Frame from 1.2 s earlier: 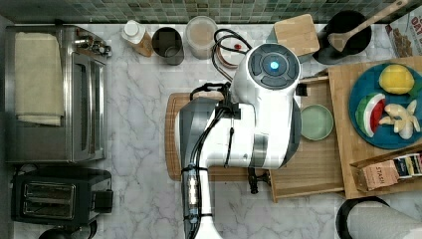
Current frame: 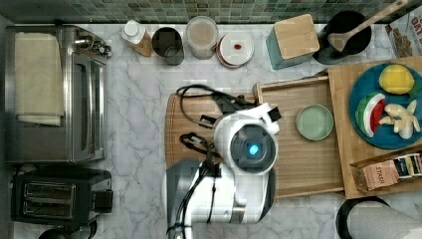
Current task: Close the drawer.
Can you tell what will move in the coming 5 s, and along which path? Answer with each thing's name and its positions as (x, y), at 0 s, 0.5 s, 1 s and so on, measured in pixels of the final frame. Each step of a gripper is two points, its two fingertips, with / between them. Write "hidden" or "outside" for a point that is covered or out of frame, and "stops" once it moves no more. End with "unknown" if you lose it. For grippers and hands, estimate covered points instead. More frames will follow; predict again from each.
wooden drawer with black handle: (299, 138) (299, 138) (299, 138) (299, 138) (299, 138) (300, 138) (304, 138) (316, 136) (339, 133) (367, 129) (367, 129)
small green bowl: (315, 122) (315, 122) (315, 122) (315, 122) (315, 122) (316, 122) (319, 121) (331, 120) (341, 119) hidden hidden
robot gripper: (223, 137)/(239, 149) (212, 140)/(226, 151) (201, 143)/(214, 153) (218, 147)/(229, 155) (221, 151)/(232, 159) (229, 151)/(240, 158) (239, 149)/(250, 157) (253, 148)/(264, 155) (278, 145)/(289, 153) (306, 142)/(316, 150) (303, 143)/(314, 151)

